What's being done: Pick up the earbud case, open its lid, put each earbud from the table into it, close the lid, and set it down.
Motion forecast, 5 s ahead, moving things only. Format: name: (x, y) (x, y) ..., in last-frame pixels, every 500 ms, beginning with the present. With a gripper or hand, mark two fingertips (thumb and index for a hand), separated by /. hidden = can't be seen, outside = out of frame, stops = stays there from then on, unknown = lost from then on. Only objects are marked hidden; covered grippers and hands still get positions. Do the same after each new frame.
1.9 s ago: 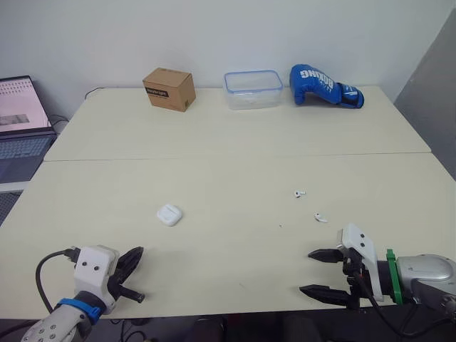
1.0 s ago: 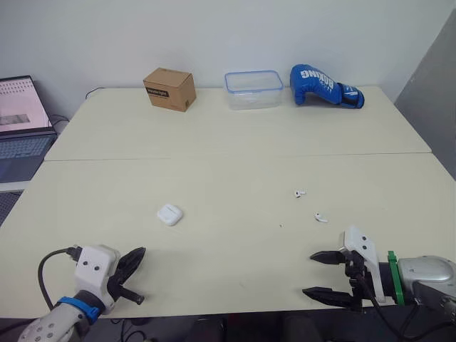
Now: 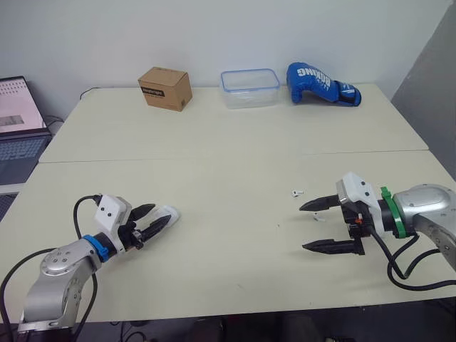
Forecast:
white earbud case: (167, 217) (167, 216) (168, 215) (170, 216) (171, 217) (168, 218) (166, 220) (165, 221) (165, 221) (167, 215) (182, 198)
left gripper: (155, 205)/(171, 215) (158, 206)/(176, 219) (162, 207)/(181, 222) (167, 206)/(185, 221) (169, 206)/(186, 222) (167, 207)/(183, 225) (166, 209)/(179, 228) (164, 210)/(177, 230) (163, 211)/(175, 230) (164, 205)/(178, 223) (179, 187)/(192, 207)
right gripper: (299, 209)/(302, 246) (300, 208)/(304, 246) (300, 205)/(305, 243) (293, 192)/(294, 229) (284, 183)/(283, 221) (284, 184)/(282, 222) (284, 184)/(282, 223) (285, 185)/(283, 223) (287, 186)/(285, 224) (288, 183)/(285, 220) (281, 175)/(279, 208)
human hand: outside outside (41, 159)/(46, 148) outside outside outside outside (34, 147)/(26, 142) outside outside outside

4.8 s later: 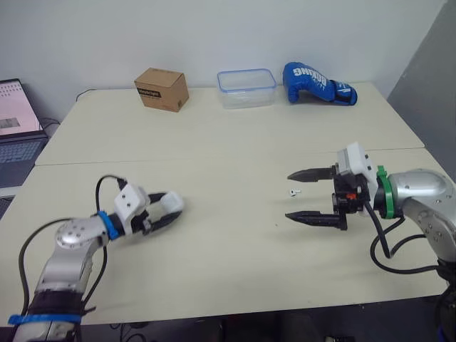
white earbud case: (172, 203) (198, 189) (223, 176) (249, 162) (250, 162) (250, 163) (250, 163) (253, 179) (257, 195) (248, 195) (243, 194)
left gripper: (167, 193)/(182, 211) (196, 177)/(207, 200) (225, 162)/(232, 189) (254, 146)/(256, 178) (249, 148)/(253, 183) (244, 151)/(249, 189) (239, 153)/(245, 194) (235, 167)/(240, 197) (232, 181)/(235, 201) (235, 186)/(238, 204) (237, 187)/(241, 204)
right gripper: (287, 177)/(285, 214) (272, 172)/(270, 198) (257, 166)/(255, 181) (242, 161)/(239, 165) (243, 163)/(240, 166) (243, 164)/(240, 168) (244, 166)/(241, 170) (251, 177)/(248, 187) (258, 187)/(256, 205) (251, 186)/(249, 204) (246, 186)/(243, 204)

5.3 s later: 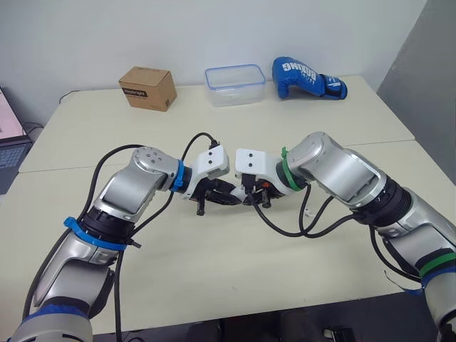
white earbud case: (242, 194) (242, 194) (239, 192) (230, 188) (226, 186) (230, 187) (234, 189) (233, 192) (233, 195) (225, 183) (224, 182)
left gripper: (237, 187)/(242, 202) (237, 188)/(242, 203) (234, 189)/(238, 201) (226, 187)/(232, 198) (223, 187)/(230, 197) (227, 188)/(233, 198) (230, 190)/(237, 200) (230, 193)/(236, 204) (229, 197)/(236, 207) (222, 186)/(228, 196) (221, 185)/(227, 195)
right gripper: (245, 185)/(242, 204) (245, 185)/(242, 204) (249, 184)/(247, 204) (256, 179)/(254, 200) (256, 172)/(250, 194) (249, 170)/(240, 197) (243, 171)/(234, 197) (241, 167)/(230, 193) (252, 163)/(243, 189) (300, 178)/(300, 208) (309, 189)/(311, 215)

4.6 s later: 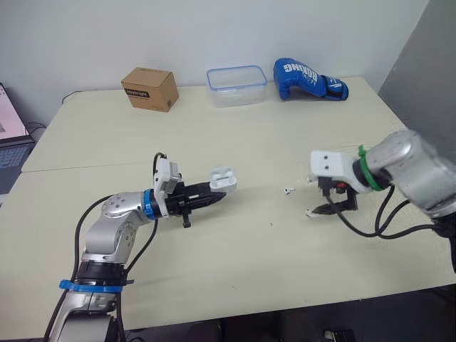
white earbud: (310, 213) (311, 214) (312, 214) hidden hidden hidden hidden (317, 235) stops
right gripper: (309, 181)/(311, 212) (309, 191)/(310, 215) (309, 201)/(310, 218) (310, 209)/(311, 222) (313, 215)/(314, 225) (315, 222)/(316, 229) (316, 220)/(317, 233) (315, 220)/(317, 236) (314, 224)/(317, 237) (314, 228)/(316, 238) (313, 232)/(315, 238)

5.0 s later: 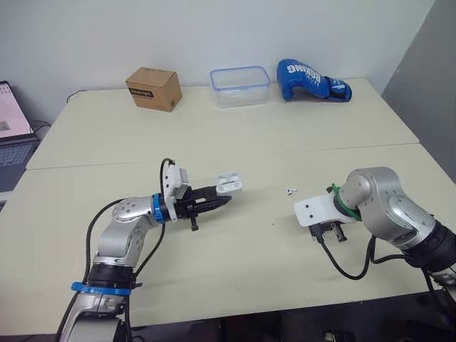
white earbud case: (229, 185) (229, 179) (229, 174) (229, 168) (231, 161) (232, 154) (232, 152) (232, 148) (231, 150) (224, 163) (225, 164)
white earbud: (315, 237) (287, 209) (258, 180) (230, 152) (227, 150) (225, 149) (225, 149) (226, 148) (224, 153) (218, 165) (219, 167)
left gripper: (226, 187)/(232, 197) (226, 182)/(233, 192) (226, 176)/(233, 186) (227, 171)/(233, 180) (228, 165)/(234, 174) (229, 159)/(235, 168) (229, 157)/(235, 166) (229, 153)/(235, 162) (227, 154)/(233, 164) (222, 166)/(228, 176) (223, 168)/(230, 178)
right gripper: (313, 232)/(315, 238) (286, 204)/(285, 209) (259, 176)/(255, 181) (232, 148)/(224, 152) (230, 146)/(222, 151) (227, 145)/(219, 150) (228, 145)/(219, 149) (233, 142)/(220, 148) (253, 140)/(237, 152) (294, 155)/(292, 175) (290, 174)/(295, 191)

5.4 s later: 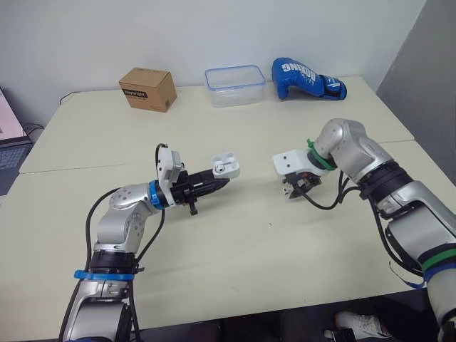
white earbud: (287, 191) (287, 191) (287, 191) (286, 191) (296, 194) (311, 216) hidden hidden (318, 233) stops
right gripper: (283, 182)/(289, 199) (283, 186)/(288, 202) (284, 187)/(288, 198) (285, 190)/(287, 195) (295, 192)/(297, 197) (311, 213)/(313, 219) (312, 215)/(317, 224) (314, 217)/(320, 230) (315, 222)/(320, 235) (315, 229)/(318, 235) (315, 229)/(318, 235)

